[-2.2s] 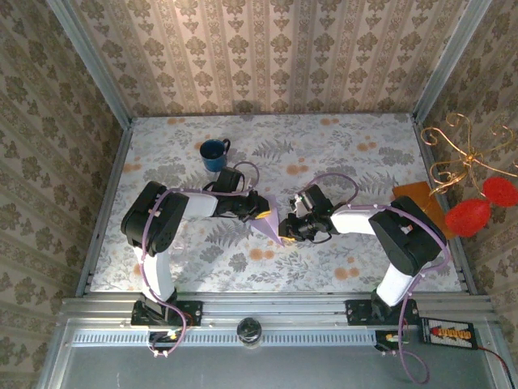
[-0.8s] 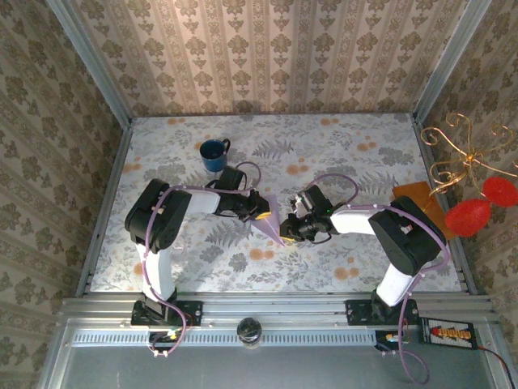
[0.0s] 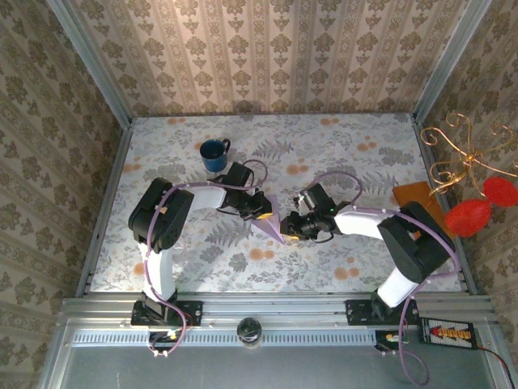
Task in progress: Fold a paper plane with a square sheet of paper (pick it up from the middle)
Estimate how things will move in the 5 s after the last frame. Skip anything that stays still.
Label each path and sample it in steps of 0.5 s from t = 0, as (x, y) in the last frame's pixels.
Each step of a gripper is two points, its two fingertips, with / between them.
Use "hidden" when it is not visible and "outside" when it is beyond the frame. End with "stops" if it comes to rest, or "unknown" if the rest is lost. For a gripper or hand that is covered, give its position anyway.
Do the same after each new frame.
robot's right gripper: (282, 231)/(288, 232) (281, 228)/(292, 230) (280, 232)/(289, 233) (281, 232)/(289, 233) (281, 232)/(287, 233) (283, 236)/(286, 237) (283, 239)/(285, 239) (283, 239)/(285, 239) (282, 232)/(289, 233) (272, 226)/(274, 226) (271, 227)/(273, 227)

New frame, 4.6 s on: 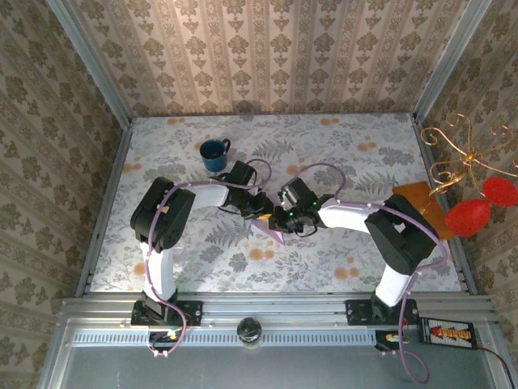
robot's right gripper: (271, 226)/(273, 226) (272, 228)/(273, 228) (273, 230)/(275, 230) (274, 229)/(277, 230) (278, 221)/(289, 223) (278, 223)/(287, 224) (280, 223)/(287, 224) (281, 224)/(286, 224) (283, 224)/(287, 225) (283, 224)/(287, 225) (280, 217)/(287, 219)

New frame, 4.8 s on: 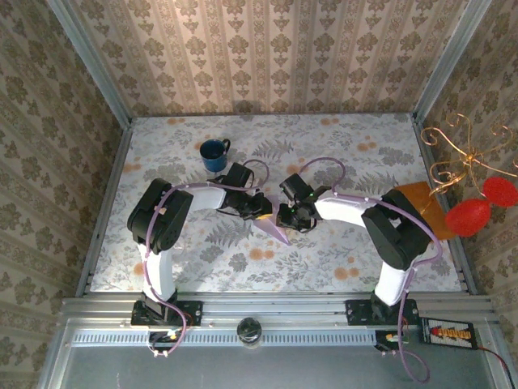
robot's right gripper: (281, 223)/(287, 224) (274, 216)/(276, 216) (273, 223)/(274, 223) (273, 225)/(274, 225) (280, 231)/(281, 232) (284, 237)/(285, 237) (290, 245)/(290, 245) (290, 238)/(292, 239) (279, 230)/(279, 230) stops

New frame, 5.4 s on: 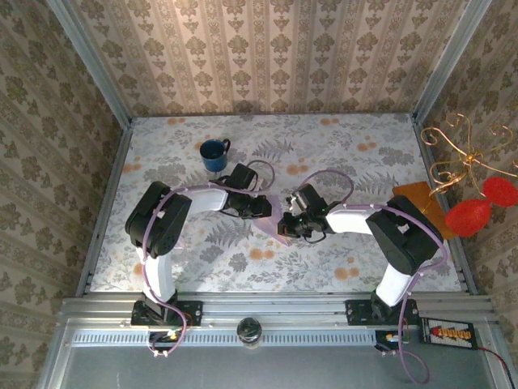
folded purple paper: (269, 218) (269, 218) (269, 217) (269, 217) (269, 217) (270, 218) (272, 218) (273, 219) (273, 218) (267, 181) (263, 176)
robot's left gripper: (267, 214)/(270, 214) (257, 205)/(260, 204) (248, 196)/(252, 196) (268, 203)/(270, 203) (267, 208)/(268, 208) (245, 188)/(247, 187) (241, 191)/(248, 189) (239, 206)/(251, 200) (241, 206)/(254, 199) (250, 189)/(261, 181) (263, 183)/(269, 179)
robot's right gripper: (282, 232)/(282, 232) (282, 232)/(283, 233) (282, 232)/(283, 232) (283, 233)/(283, 233) (283, 234)/(283, 234) (282, 233)/(283, 234) (280, 210)/(290, 211) (282, 213)/(287, 214) (280, 210)/(281, 210) (274, 175)/(274, 175) (273, 165)/(274, 165)

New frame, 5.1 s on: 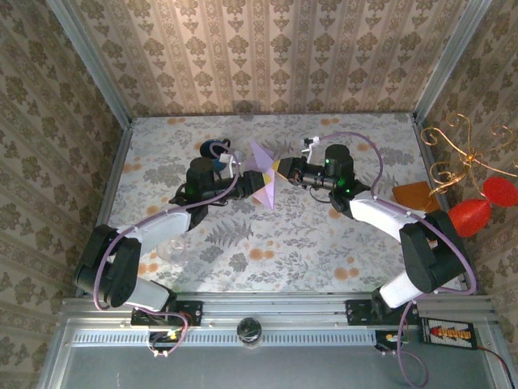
folded purple paper: (262, 174) (264, 173) (264, 173) (260, 173) (255, 177) (258, 195) (263, 199) hidden (262, 203) (262, 202) (266, 205)
robot's left gripper: (265, 183)/(270, 179) (267, 180)/(270, 178) (267, 179)/(268, 178) (258, 183)/(259, 182) (249, 186)/(250, 187) (251, 199)/(252, 200) (257, 204)/(260, 208) (271, 207)/(278, 212) (243, 206)/(253, 206) stops
robot's right gripper: (273, 164)/(274, 165) (275, 164)/(276, 165) (276, 164)/(278, 167) (293, 163)/(300, 169) (314, 170)/(326, 177) (329, 175)/(341, 183) (330, 175)/(342, 183) (329, 176)/(341, 185) (323, 173)/(337, 184) (321, 175)/(334, 186) (315, 182)/(327, 192)

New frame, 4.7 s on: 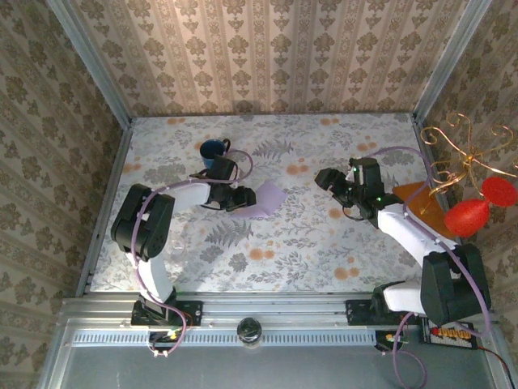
folded purple paper: (262, 202) (269, 207) (274, 211) (274, 211) (274, 211) (274, 211) (274, 211) (274, 211) (278, 208) (287, 204) (293, 202)
robot's left gripper: (244, 205)/(254, 202) (251, 211)/(258, 208) (259, 217)/(266, 213) (259, 217)/(266, 213) (259, 217)/(266, 213) (260, 217)/(267, 213) (260, 217)/(267, 213) (259, 217)/(267, 213) (253, 211)/(270, 209) (270, 217)/(285, 229) (279, 216)/(287, 230)
robot's right gripper: (319, 177)/(332, 187) (303, 194)/(316, 204) (284, 224)/(291, 230) (282, 220)/(287, 226) (283, 215)/(287, 221) (285, 212)/(288, 216) (282, 214)/(284, 217) (283, 216)/(285, 218) (287, 214)/(287, 214) (296, 210)/(297, 210) (301, 208)/(301, 209)

